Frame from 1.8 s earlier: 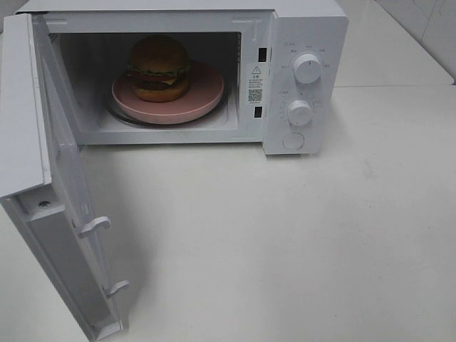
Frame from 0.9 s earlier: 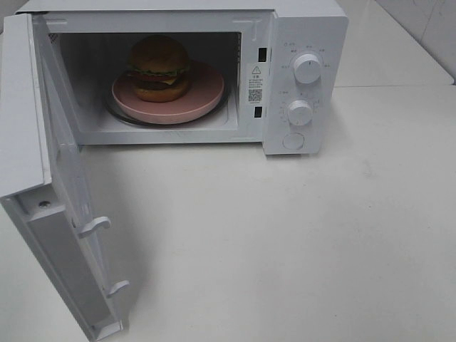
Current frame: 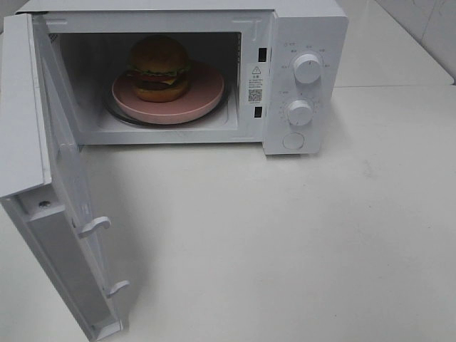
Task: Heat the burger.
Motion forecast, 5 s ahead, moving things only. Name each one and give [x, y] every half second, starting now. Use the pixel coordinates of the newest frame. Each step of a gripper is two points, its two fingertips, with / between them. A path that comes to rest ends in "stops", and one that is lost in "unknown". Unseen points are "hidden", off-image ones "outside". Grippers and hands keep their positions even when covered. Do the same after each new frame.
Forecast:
white microwave door: [57, 171] [57, 171] [57, 171] [57, 171] [57, 171] [57, 171] [57, 171] [57, 171] [69, 166] [80, 162] [108, 144]
left gripper: outside outside outside outside outside outside outside outside outside [41, 120]/[43, 126] [84, 124]/[86, 130]

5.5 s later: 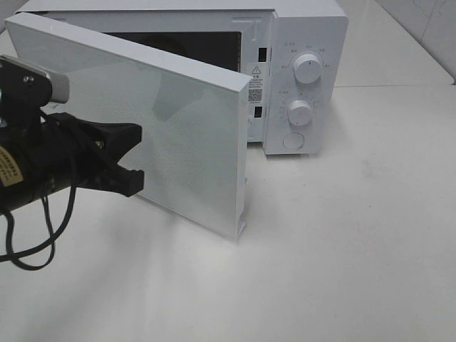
white microwave door: [139, 123] [150, 106] [152, 98] [152, 91] [152, 88] stops
left gripper: [139, 130]/[140, 135] [194, 110]/[196, 116] [222, 85]/[224, 90] [243, 69]/[246, 73] [265, 59]/[268, 63] [268, 57]/[270, 60] [249, 89]/[253, 94] [226, 145]/[231, 150] [207, 189]/[214, 195] outside outside

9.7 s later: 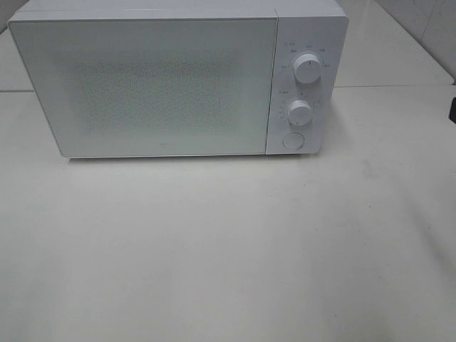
right gripper: outside [412, 67]/[445, 65] [392, 85]/[452, 81] [337, 121]/[396, 119] [323, 152]/[382, 150] [316, 152]/[374, 150] [306, 135]/[361, 133] [282, 134]/[333, 132] [279, 110]/[326, 109] [279, 111]/[325, 110] [280, 111]/[321, 110]

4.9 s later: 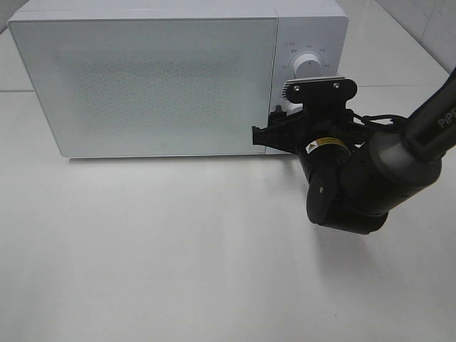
right gripper: [279, 111]/[323, 110] [287, 112]/[312, 111] [287, 112]/[312, 111] [288, 108]/[311, 116] [293, 103]/[305, 121] [299, 101]/[299, 123] [301, 100]/[296, 123] [301, 100]/[297, 124] [308, 94]/[302, 137] [300, 110]/[292, 153] [287, 132]/[277, 168]

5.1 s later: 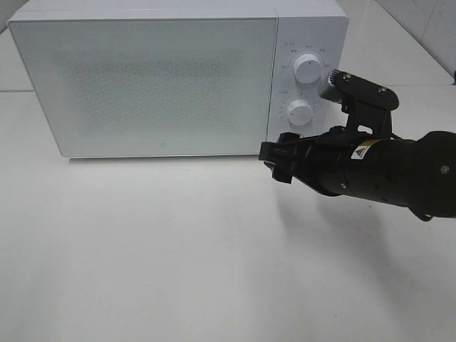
right gripper: [284, 137]/[274, 171] [328, 165]/[322, 190] [371, 193]/[370, 208] [415, 221]/[418, 227] outside outside outside outside outside [427, 93]/[430, 85] [387, 105]/[390, 98]

